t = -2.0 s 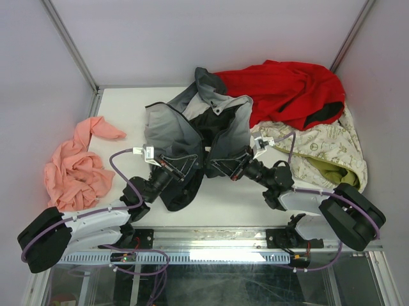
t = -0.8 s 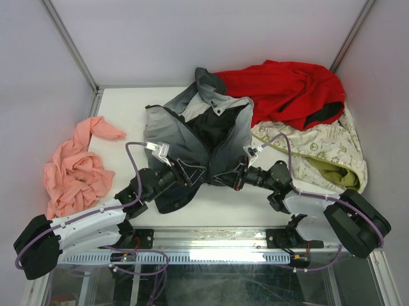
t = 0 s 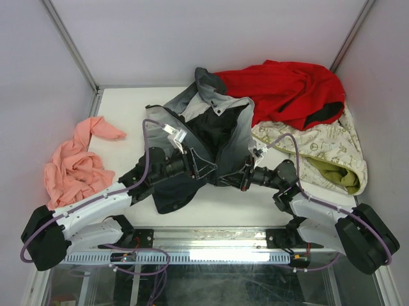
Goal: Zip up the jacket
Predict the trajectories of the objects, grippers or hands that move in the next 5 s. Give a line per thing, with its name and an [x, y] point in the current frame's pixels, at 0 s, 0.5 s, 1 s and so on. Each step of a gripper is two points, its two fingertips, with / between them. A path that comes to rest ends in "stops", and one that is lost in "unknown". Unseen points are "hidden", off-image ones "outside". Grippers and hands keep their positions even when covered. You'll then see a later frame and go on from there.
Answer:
robot's left gripper: [209, 162]/[216, 165] [220, 169]/[220, 170] [220, 168]/[220, 168] [220, 166]/[220, 166] [222, 166]/[222, 166] [221, 166]/[221, 166] [213, 164]/[219, 165] [205, 171]/[214, 172] [209, 176]/[215, 177] [204, 174]/[204, 174] [205, 165]/[205, 165]

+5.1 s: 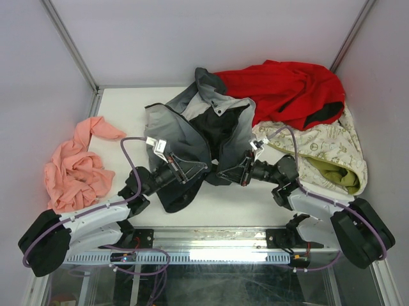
robot's left gripper: [205, 163]/[205, 163] [205, 163]/[205, 163] [206, 164]/[206, 164] [206, 165]/[206, 165] [206, 165]/[206, 165] [206, 165]/[206, 165] [204, 164]/[205, 164] [204, 165]/[204, 165] [203, 168]/[203, 168] [204, 170]/[205, 171] [206, 171]/[206, 171]
robot's right gripper: [217, 173]/[217, 173] [215, 172]/[215, 172] [214, 172]/[214, 172] [214, 172]/[214, 172] [214, 171]/[214, 171] [214, 170]/[214, 170] [213, 168]/[213, 168] [212, 168]/[212, 168] stops

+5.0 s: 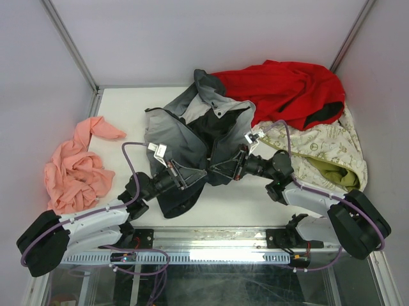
robot's left gripper: [206, 171]/[206, 172] [209, 173]/[209, 173] [207, 173]/[208, 173] [204, 173]/[205, 173] [203, 170]/[203, 170] [204, 171]/[204, 171] [208, 172]/[208, 172] [211, 179]/[211, 179] [212, 181]/[212, 181] stops
robot's right gripper: [210, 166]/[210, 166] [210, 161]/[210, 161] [209, 161]/[209, 161] [208, 164]/[208, 164] [207, 165]/[207, 165] [207, 163]/[207, 163] [215, 159]/[218, 154] [228, 164]/[238, 150] [223, 187]/[225, 169] [216, 192]/[216, 180] [216, 186]/[216, 180]

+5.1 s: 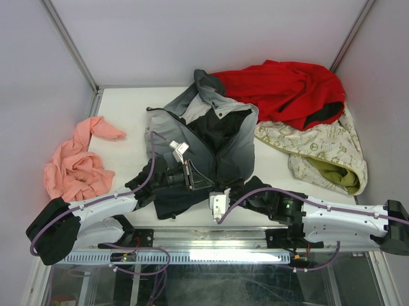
grey zip jacket: [200, 144] [200, 144] [200, 144] [200, 144] [199, 145] [198, 147] [196, 148] [195, 150] [197, 148] [202, 135] [203, 142]
robot's left gripper: [214, 183]/[214, 183] [214, 185]/[214, 185] [213, 186]/[214, 186] [213, 186]/[214, 186] [211, 189]/[212, 189] [201, 195]/[201, 195] [193, 179]/[201, 179] [203, 172]/[203, 172] [191, 176]/[192, 176] [171, 130]/[172, 130] [152, 141]/[153, 141]
robot's right gripper: [217, 186]/[217, 181] [217, 184]/[218, 179] [217, 185]/[217, 181] [216, 185]/[216, 185] [213, 173]/[213, 173] [214, 152]/[214, 152] [203, 162]/[203, 162] [204, 160]/[204, 160] [223, 112]/[223, 112] [235, 67]/[235, 67] [226, 122]/[226, 122]

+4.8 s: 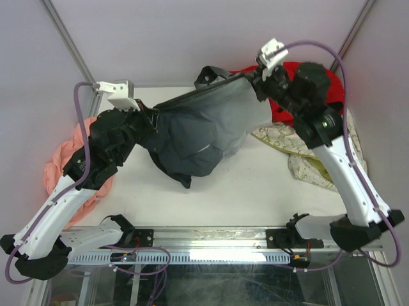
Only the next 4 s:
grey zip jacket: [206, 123] [201, 159] [200, 160] [202, 160] [202, 144] [212, 151] [214, 162] stops
robot's left gripper: [156, 110]/[157, 110] [153, 156]/[168, 157] [191, 151]/[203, 156] [201, 160]/[201, 160] [183, 142]/[183, 142] [172, 118]/[172, 118] [179, 165]/[182, 166] [137, 144]/[158, 144] [112, 146]/[135, 144]
robot's right gripper: [247, 73]/[247, 73] [208, 156]/[208, 156] [208, 148]/[208, 148] [219, 136]/[219, 136] [252, 94]/[252, 94] [281, 94]/[281, 94] [274, 149]/[275, 149] [292, 145]/[318, 147] [306, 151]/[331, 157]

